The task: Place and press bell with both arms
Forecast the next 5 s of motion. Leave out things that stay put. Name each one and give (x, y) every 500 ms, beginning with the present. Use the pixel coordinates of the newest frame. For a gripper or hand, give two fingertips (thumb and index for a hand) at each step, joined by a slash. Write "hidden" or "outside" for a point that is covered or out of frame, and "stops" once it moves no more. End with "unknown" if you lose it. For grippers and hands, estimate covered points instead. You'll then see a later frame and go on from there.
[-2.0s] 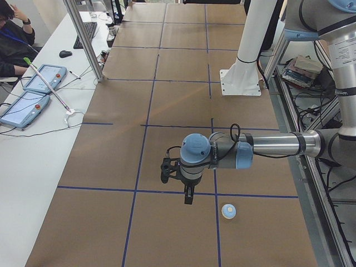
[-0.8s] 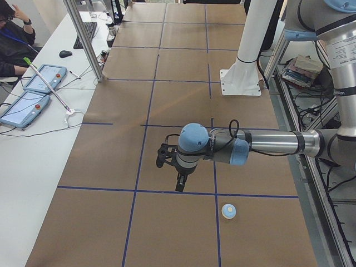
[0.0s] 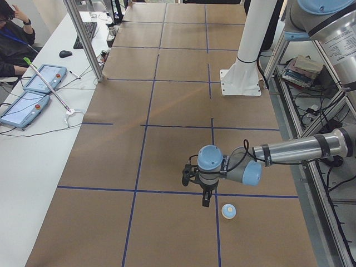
small blue bell: (229, 211) (229, 211) (229, 211) (228, 210) (227, 209) (217, 192) (201, 166) (186, 140) (171, 107) (160, 78) (154, 76)
robot's left gripper: (209, 207)/(211, 188) (221, 213)/(223, 195) (226, 219)/(229, 200) (228, 219)/(231, 202) (228, 217)/(230, 205) (218, 204)/(221, 192) (196, 180)/(199, 169) (181, 140)/(183, 130) (170, 100)/(171, 92) (159, 81)/(159, 75) (155, 80)/(154, 75)

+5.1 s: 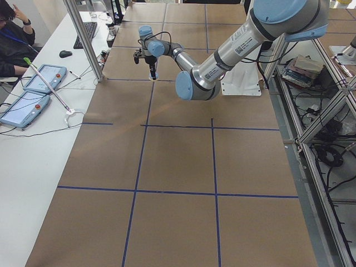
human hand with wristwatch: (16, 7)/(13, 4) (16, 7)/(13, 5) (15, 7)/(12, 5) (15, 7)/(11, 5) (14, 7)/(11, 5) (14, 6)/(10, 4) (13, 6)/(9, 5) (12, 7)/(7, 6) (11, 8)/(6, 7) (12, 9)/(6, 10) (11, 11)/(6, 12)
robot's left gripper: (155, 81)/(154, 75) (158, 82)/(158, 77) (158, 82)/(158, 76) (152, 77)/(152, 69) (143, 94)/(147, 85) (133, 128)/(140, 116) (137, 171)/(145, 155) (153, 193)/(159, 174) (156, 192)/(161, 172) stops
robot's right gripper: (186, 7)/(185, 3) (186, 8)/(185, 3) (186, 8)/(185, 3) (186, 8)/(185, 3) (185, 7)/(184, 3) (184, 7)/(182, 3) (181, 8)/(180, 3) (174, 15)/(174, 10) (170, 38)/(170, 33) (160, 64)/(162, 57) (154, 74)/(155, 72)

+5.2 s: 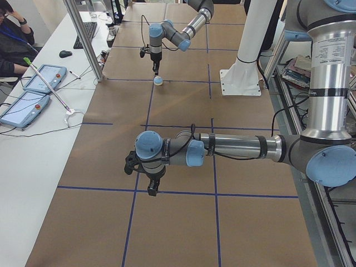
robot's left gripper: (156, 191)/(161, 172) (157, 192)/(162, 172) (157, 192)/(162, 172) (157, 192)/(161, 172) (158, 194)/(163, 174) (162, 199)/(166, 179) (164, 202)/(167, 182) (170, 205)/(174, 185) (175, 205)/(179, 185) stops
robot's right gripper: (154, 75)/(154, 75) (155, 77)/(155, 77) (156, 78)/(156, 78) (152, 74)/(152, 74) (147, 66)/(147, 65) (145, 48)/(148, 43) (154, 26)/(154, 21) (169, 12)/(167, 7) (178, 6)/(177, 2) stops

